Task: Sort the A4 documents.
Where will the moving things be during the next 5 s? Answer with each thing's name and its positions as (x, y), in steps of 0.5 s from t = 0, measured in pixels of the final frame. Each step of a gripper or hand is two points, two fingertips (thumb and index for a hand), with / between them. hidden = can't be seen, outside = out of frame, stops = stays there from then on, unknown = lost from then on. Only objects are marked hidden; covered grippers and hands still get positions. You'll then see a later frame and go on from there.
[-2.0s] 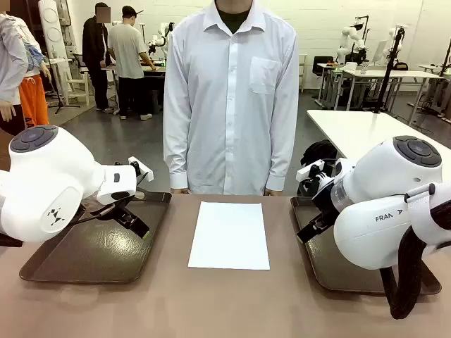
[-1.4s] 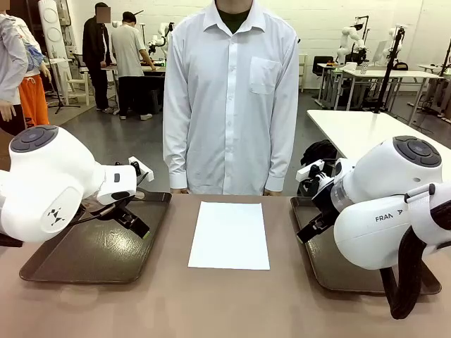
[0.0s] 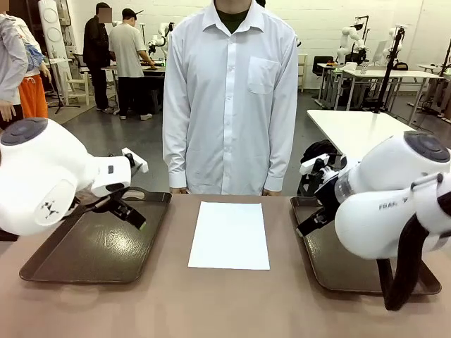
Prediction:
hand on the left: (186, 197)/(182, 203) (186, 197)/(182, 203) (186, 197)/(182, 203) (185, 197)/(181, 203) (185, 197)/(181, 202) (184, 195)/(179, 201) (190, 197)/(184, 202) (199, 200)/(191, 205) (207, 204)/(197, 207) (206, 204)/(198, 205) (200, 198)/(194, 200)
robot's left gripper: (141, 227)/(118, 211) (119, 193)/(96, 179) (77, 171)/(57, 154) (45, 175)/(26, 160) (52, 178)/(36, 163) (70, 181)/(57, 167) (87, 167)/(73, 150) stops
robot's right gripper: (326, 216)/(302, 230) (360, 189)/(339, 198) (407, 192)/(392, 200) (435, 185)/(423, 193) (426, 186)/(418, 196) stops

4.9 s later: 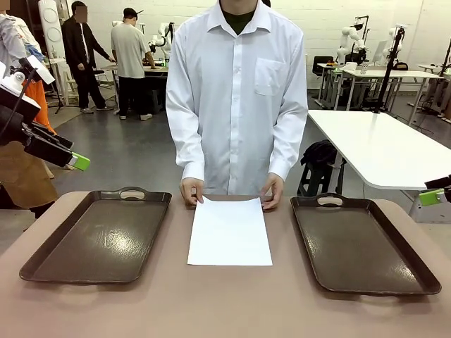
white A4 sheet: (229, 232) (223, 205) (224, 182) (234, 192) (230, 190) (226, 189) (233, 187) (233, 182) (233, 178) (238, 175) (244, 175)
hand on the left: (202, 201)/(196, 204) (192, 184)/(188, 188) (190, 175)/(185, 177) (197, 179)/(192, 182) (195, 177)/(190, 181) (193, 176)/(188, 179) (198, 175)/(193, 178) (183, 172)/(190, 174) (167, 172)/(173, 179) (159, 176)/(152, 191) (154, 178)/(138, 198)
hand on the right: (261, 194)/(262, 206) (254, 187)/(256, 198) (252, 167)/(254, 175) (253, 171)/(259, 177) (250, 173)/(257, 177) (247, 176)/(255, 178) (249, 176)/(258, 177) (250, 174)/(259, 174) (251, 171)/(261, 172) (255, 169)/(264, 170) (260, 168)/(268, 170)

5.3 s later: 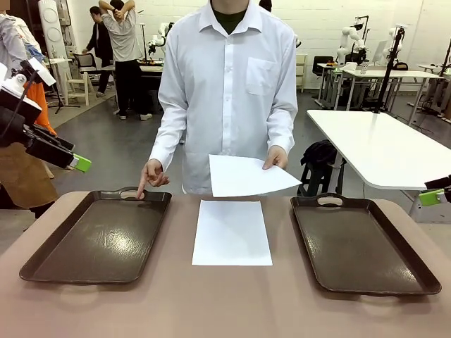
white A4 sheet: (248, 176) (243, 173) (243, 170) (240, 170) (236, 170) (236, 169) (236, 170) (238, 170) (241, 171) (240, 173) (236, 177)
hand on the right: (264, 168)/(273, 170) (263, 167)/(273, 169) (263, 165)/(272, 168) (261, 165)/(270, 168) (259, 165)/(268, 168) (258, 165)/(268, 168) (258, 165)/(268, 168) (259, 165)/(269, 168) (261, 166)/(271, 169) (265, 169)/(272, 173) (270, 175)/(270, 182)
robot's left gripper: (88, 166)/(73, 151) (127, 163)/(116, 166) (168, 153)/(161, 167) (191, 150)/(183, 167) (202, 152)/(196, 174) (213, 150)/(209, 174) (218, 154)/(216, 172) (218, 158)/(217, 164) stops

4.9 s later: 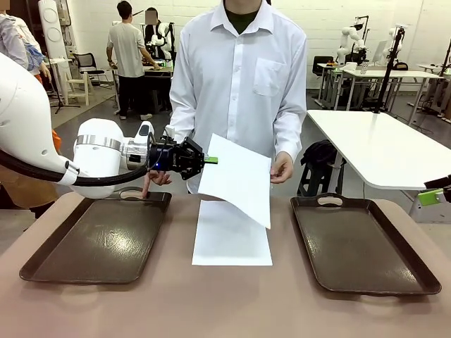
white A4 sheet: (238, 176) (228, 182) (222, 180) (215, 178) (188, 186) (144, 200) (133, 199) (120, 200) (125, 211) (123, 223) (121, 233)
hand on the right: (271, 173)/(271, 180) (267, 185)/(269, 188) (267, 193)/(272, 196) (270, 199)/(274, 203) stops
robot's left gripper: (217, 161)/(217, 162) (217, 161)/(217, 162) (217, 161)/(217, 162) (210, 156)/(210, 157) (172, 166)/(172, 166) (140, 174)/(140, 174) (122, 174)/(122, 174) (113, 178)/(113, 179) (115, 187)/(115, 187) (115, 202)/(115, 202) (106, 217)/(106, 217)

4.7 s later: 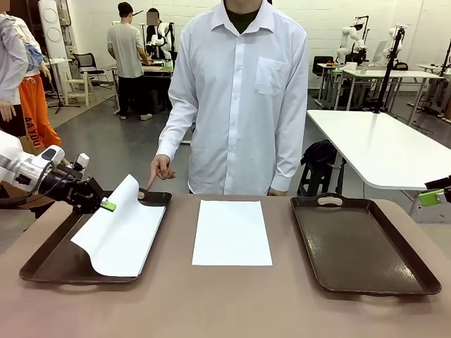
white A4 sheet: (122, 231) (120, 234) (117, 236) (112, 235) (111, 236) stops
hand on the left: (164, 172)/(147, 190) (165, 172)/(148, 190) (165, 172)/(148, 190) (166, 173)/(151, 189) (175, 176)/(168, 182) (183, 183)/(180, 186) (181, 188)/(180, 193) stops
robot's left gripper: (113, 210)/(113, 211) (104, 220)/(104, 220) (97, 221)/(97, 221) (93, 220)/(93, 220) (98, 218)/(88, 223) (98, 211)/(74, 221) (98, 210)/(71, 222) (98, 210)/(72, 222) (98, 211)/(72, 222) (130, 181)/(106, 181) (113, 165)/(100, 164)

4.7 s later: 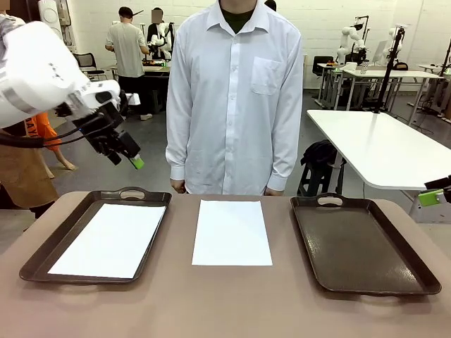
white A4 sheet: (231, 232) (231, 232) (231, 232) (231, 232) (231, 232) (231, 232) (230, 232) (224, 230) (226, 214) (233, 189) (229, 184)
hand on the left: (183, 189)/(181, 194) (183, 189)/(181, 194) (183, 189)/(182, 194) (183, 189)/(182, 194) (192, 194)/(187, 198) (200, 200)/(192, 202) (205, 204)/(196, 204) (200, 200)/(193, 201) (201, 190)/(195, 192) (206, 177)/(201, 178) (210, 172)/(204, 175)
hand on the right: (265, 197)/(270, 203) (265, 197)/(270, 203) (266, 197)/(271, 203) (266, 197)/(271, 203) (264, 198)/(268, 204) (261, 199)/(264, 205) (259, 200)/(262, 205) (261, 197)/(262, 203) (264, 185)/(263, 194) (266, 165)/(263, 180) (257, 171)/(262, 177)
robot's left gripper: (138, 168)/(118, 164) (84, 171)/(76, 169) (77, 169)/(68, 161) (79, 162)/(69, 157) stops

